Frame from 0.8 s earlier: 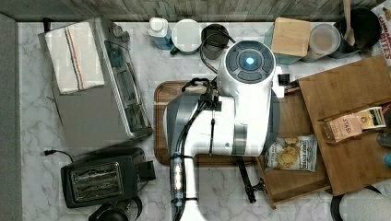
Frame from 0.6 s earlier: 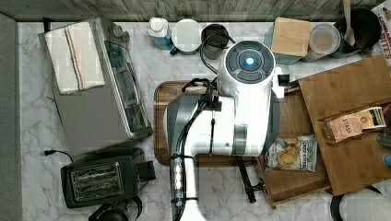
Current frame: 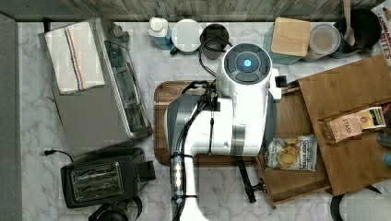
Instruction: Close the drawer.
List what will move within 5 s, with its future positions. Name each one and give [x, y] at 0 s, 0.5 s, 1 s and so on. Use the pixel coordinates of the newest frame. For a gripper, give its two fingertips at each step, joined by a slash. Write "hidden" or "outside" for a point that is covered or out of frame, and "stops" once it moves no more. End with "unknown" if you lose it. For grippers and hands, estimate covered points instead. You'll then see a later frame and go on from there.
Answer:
wooden drawer with black handle: [290, 145] [290, 145] [290, 145] [290, 145] [290, 145] [290, 145] [290, 145] [290, 145] [294, 144] [300, 142] [312, 138]
small bag of potato chips: [291, 153] [291, 153] [291, 153] [291, 153] [291, 153] [291, 153] [291, 153] [292, 153] [295, 152] [301, 150] [311, 147]
gripper: [233, 107]/[228, 103] [213, 107]/[209, 104] [186, 115]/[180, 114] [193, 135]/[188, 136] [203, 166]/[199, 167] [202, 156]/[197, 158] [215, 163]/[211, 165] [234, 162]/[229, 164] [241, 150]/[236, 152] [247, 150]/[243, 152] [257, 146]/[253, 148]

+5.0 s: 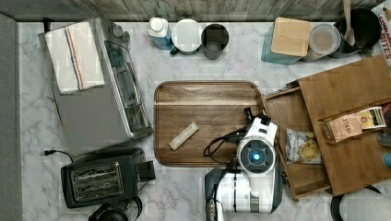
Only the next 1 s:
wooden drawer with black handle: [312, 138] [324, 134] [336, 130]
gripper: [257, 146]/[253, 148] [279, 139]/[275, 141] [296, 134]/[291, 137]

